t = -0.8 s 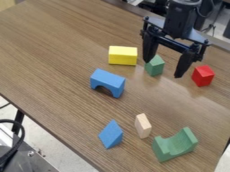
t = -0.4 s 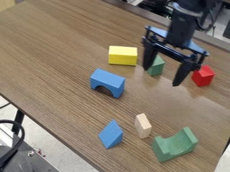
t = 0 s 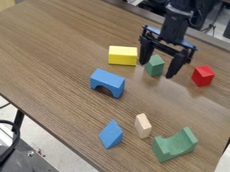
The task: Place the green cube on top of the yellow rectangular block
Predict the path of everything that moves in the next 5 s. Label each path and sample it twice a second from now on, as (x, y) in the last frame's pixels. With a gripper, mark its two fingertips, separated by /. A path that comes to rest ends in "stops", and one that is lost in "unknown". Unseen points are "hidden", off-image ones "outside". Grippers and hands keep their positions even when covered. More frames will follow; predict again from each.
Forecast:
green cube: (155, 65) (155, 65) (155, 65) (155, 65) (153, 63) (150, 60) (146, 56) (146, 32) (133, 35) (126, 40) (126, 42)
black robot gripper: (142, 64)/(168, 78) (137, 63)/(163, 75) (139, 61)/(163, 72) (143, 64)/(165, 73) (142, 67)/(161, 73) (138, 66)/(158, 71) (134, 64)/(154, 69) (134, 40)/(154, 44) (121, 43)/(140, 46) (115, 48)/(134, 51) (115, 50)/(134, 52)

